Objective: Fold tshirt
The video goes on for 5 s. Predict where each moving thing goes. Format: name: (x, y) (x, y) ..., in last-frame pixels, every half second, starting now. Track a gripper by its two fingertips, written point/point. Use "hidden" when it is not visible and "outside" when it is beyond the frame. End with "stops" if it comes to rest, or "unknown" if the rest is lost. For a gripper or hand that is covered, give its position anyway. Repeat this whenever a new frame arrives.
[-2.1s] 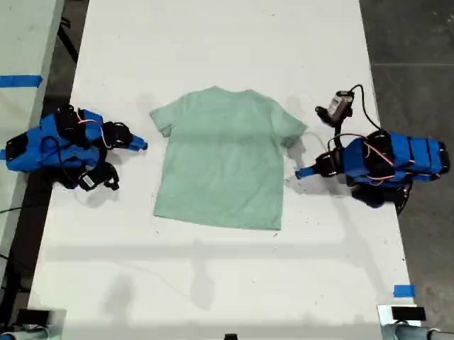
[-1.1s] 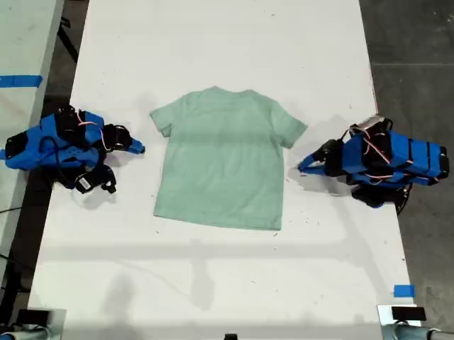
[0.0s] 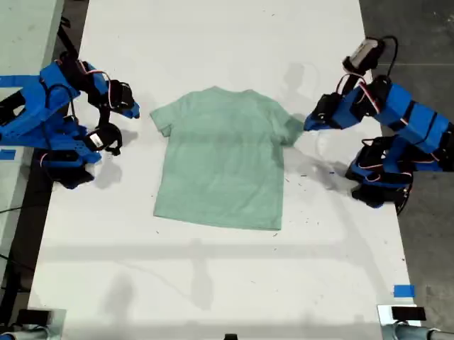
left gripper: (138, 115)/(135, 117) (139, 110)/(136, 111) (140, 104)/(136, 105) (140, 106)/(137, 107) (142, 110)/(138, 111) (143, 112)/(139, 113) (148, 113)/(141, 114) (169, 112)/(147, 112) (186, 104)/(161, 105) (190, 103)/(172, 106) (198, 102)/(187, 104)
right gripper: (304, 127)/(306, 130) (295, 126)/(307, 129) (286, 125)/(308, 129) (290, 125)/(305, 128) (284, 126)/(288, 127) (250, 127)/(255, 129) (222, 127)/(244, 128) (244, 123)/(266, 125) (255, 127)/(278, 130) (262, 128)/(284, 131) (267, 129)/(288, 132)

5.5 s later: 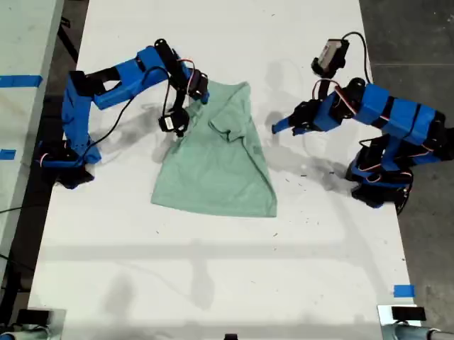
mint green t-shirt: (216, 154) (216, 154) (216, 154) (216, 154) (223, 155) (230, 156) (223, 154) (221, 154) (221, 154) (220, 154) (216, 153)
left gripper: (205, 102)/(202, 103) (230, 119)/(206, 115) (170, 135)/(155, 132) (154, 154)/(145, 152) (154, 155)/(147, 154) (153, 157)/(149, 157) (157, 157)/(151, 156) (167, 157)/(155, 155) (183, 176)/(163, 172) (181, 184)/(168, 181) (179, 174)/(175, 174)
right gripper: (272, 130)/(293, 134) (276, 135)/(296, 139) (282, 150)/(299, 152) (272, 177)/(297, 176) (279, 184)/(293, 184) (286, 191)/(289, 192) (248, 189)/(258, 189) (220, 191)/(246, 190) (236, 187)/(262, 184) (239, 186)/(266, 184) (245, 185)/(271, 184)

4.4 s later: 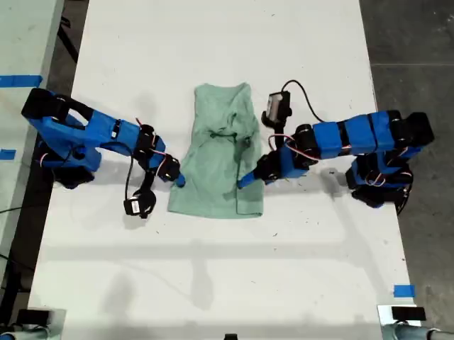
mint green t-shirt: (221, 154) (216, 153) (222, 152) (228, 151) (226, 150) (224, 150) (223, 149) (223, 150) (222, 165) (222, 174) (224, 160)
left gripper: (182, 186)/(167, 183) (175, 176)/(172, 176) (208, 178)/(199, 177) (236, 190)/(217, 187) (220, 189)/(199, 186) (205, 189)/(180, 185) (203, 194)/(180, 190) (205, 198)/(195, 197) (205, 213)/(202, 213) (203, 213)/(200, 213) (209, 161)/(206, 161)
right gripper: (238, 186)/(265, 183) (243, 186)/(270, 184) (250, 184)/(275, 184) (253, 185)/(277, 186) (256, 188)/(280, 188) (259, 190)/(283, 190) (247, 198)/(271, 198) (237, 206)/(249, 205) (239, 222)/(242, 222) (244, 214)/(247, 215) (249, 167)/(252, 168)

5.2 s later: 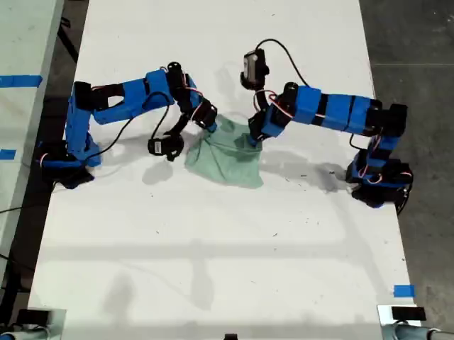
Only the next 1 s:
left gripper: (214, 130)/(211, 130) (213, 123)/(198, 119) (186, 129)/(172, 126)
right gripper: (251, 144)/(254, 144) (248, 140)/(265, 138) (265, 145)/(285, 146)

